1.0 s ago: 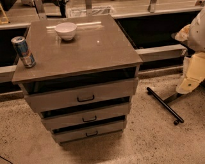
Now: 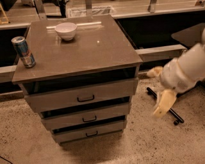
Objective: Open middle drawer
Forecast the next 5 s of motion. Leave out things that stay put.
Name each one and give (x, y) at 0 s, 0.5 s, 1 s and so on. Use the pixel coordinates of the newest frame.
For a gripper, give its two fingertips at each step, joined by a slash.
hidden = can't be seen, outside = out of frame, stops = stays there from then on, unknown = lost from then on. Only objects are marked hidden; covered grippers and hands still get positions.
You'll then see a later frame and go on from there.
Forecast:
robot gripper with yellow fingers: (147, 75)/(154, 117) (129, 94)/(137, 133) (123, 98)/(132, 135) (122, 102)/(130, 139) (120, 105)/(128, 143) (116, 106)/(127, 140) (117, 105)/(127, 136) (120, 103)/(126, 132) (120, 99)/(123, 127) (118, 101)/(120, 122) (118, 102)/(119, 120)

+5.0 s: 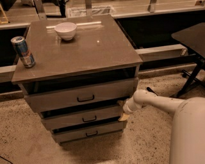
gray drawer with black handle: (86, 115) (86, 117) (87, 119) (88, 122) (89, 125) (89, 125) (89, 125) (89, 125) (89, 125) (89, 127) (91, 131)
robot gripper with yellow fingers: (118, 102)/(119, 120) (118, 105)/(120, 122) (119, 111)/(121, 125) (121, 117)/(123, 129) (121, 122)/(123, 131) (121, 121)/(124, 130) (119, 117)/(120, 121) (117, 116)/(118, 119) (116, 122)/(117, 124) (115, 127)/(117, 128) (114, 133)/(117, 135)

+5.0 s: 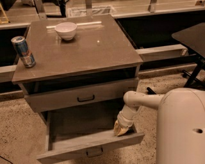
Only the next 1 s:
gray drawer with black handle: (91, 131) (92, 134) (93, 136)
robot gripper with yellow fingers: (114, 133)/(117, 135) (115, 141)/(117, 143) (116, 143)/(119, 145)

